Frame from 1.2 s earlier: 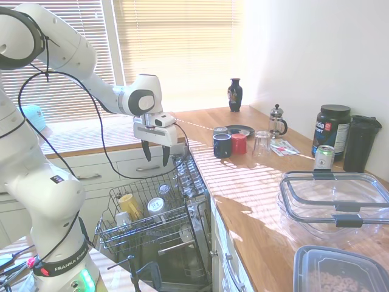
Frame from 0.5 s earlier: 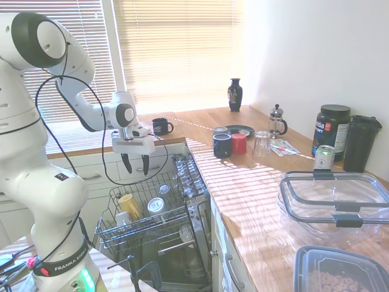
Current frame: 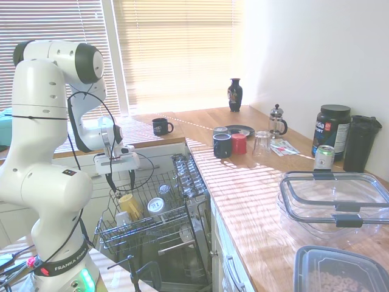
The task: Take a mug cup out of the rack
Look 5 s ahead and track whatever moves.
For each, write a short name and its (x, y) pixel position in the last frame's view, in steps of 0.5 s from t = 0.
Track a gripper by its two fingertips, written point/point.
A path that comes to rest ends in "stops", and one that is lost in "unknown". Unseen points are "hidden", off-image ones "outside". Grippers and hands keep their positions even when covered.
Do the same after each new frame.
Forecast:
yellow mug: (130, 207) (130, 207) (130, 207) (130, 207) (130, 207) (130, 207) (132, 208) (133, 207) (130, 199) (127, 185) (141, 164)
gripper: (133, 188)/(117, 190) (135, 196)/(118, 199) (135, 202)/(119, 206) (137, 206)/(121, 210) (140, 211)/(125, 215) (140, 210)/(125, 213) (139, 214)/(130, 216) (136, 214)/(132, 215) (133, 205)/(130, 205) (126, 195)/(125, 195) (136, 170)/(135, 170)

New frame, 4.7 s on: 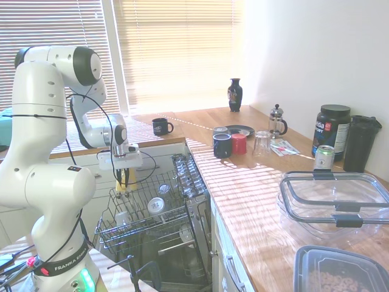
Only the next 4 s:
yellow mug: (126, 179) (150, 154) (170, 137) (184, 135) (190, 135) (192, 139) (198, 141) (200, 142) (202, 143)
gripper: (126, 187)/(125, 187) (145, 158)/(144, 158) (171, 145)/(170, 145) (184, 142)/(183, 142) (191, 142)/(189, 142) (189, 147)/(188, 147) (196, 150)/(195, 149) (202, 149)/(200, 149) (201, 152)/(199, 152)

